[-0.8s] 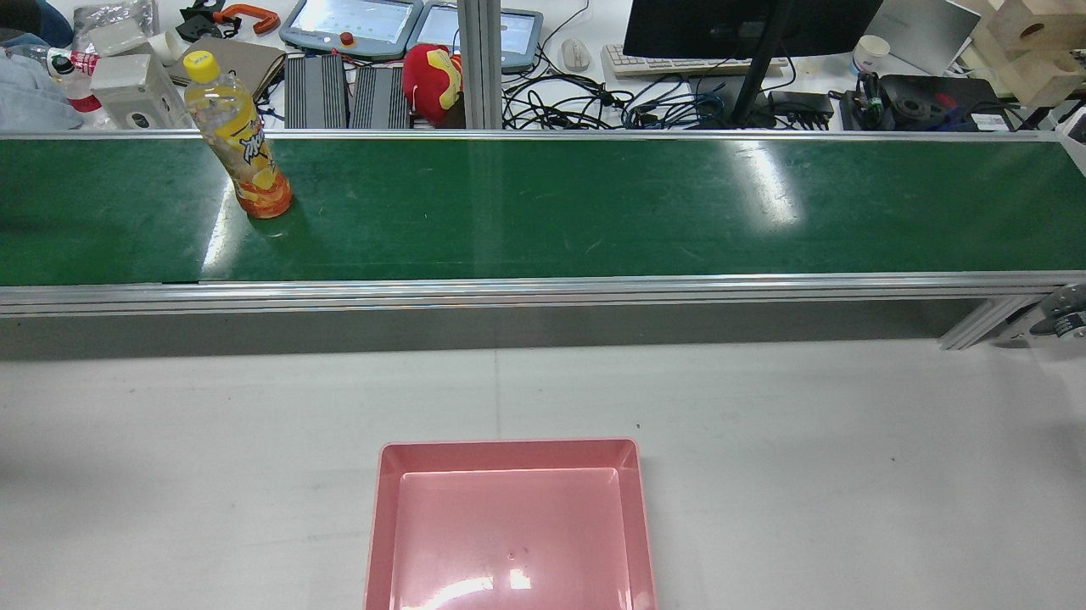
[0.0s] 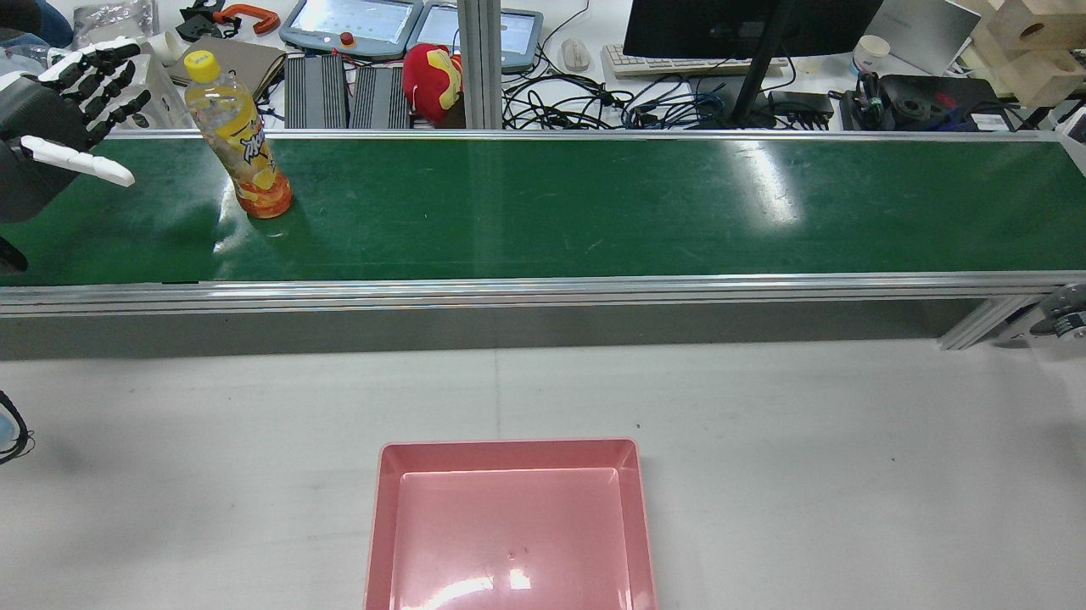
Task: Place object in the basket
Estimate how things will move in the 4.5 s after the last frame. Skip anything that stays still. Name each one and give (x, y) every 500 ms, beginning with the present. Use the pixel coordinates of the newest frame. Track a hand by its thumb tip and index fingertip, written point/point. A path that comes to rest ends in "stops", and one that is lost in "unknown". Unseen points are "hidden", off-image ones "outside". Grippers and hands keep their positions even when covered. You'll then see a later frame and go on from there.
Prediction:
yellow-capped drink bottle: (239, 139) (239, 139) (239, 139) (239, 139) (245, 138) (248, 133) (293, 165) (369, 229) (451, 381) (474, 466)
five-fingered robot hand: (131, 180)/(137, 49) (169, 178)/(174, 53) (207, 176)/(211, 57) (245, 175)/(248, 61) (270, 163)/(274, 65) (273, 148)/(285, 85) (312, 182)/(335, 130) (386, 253)/(419, 194) (467, 420)/(508, 352) (498, 533)/(535, 436)

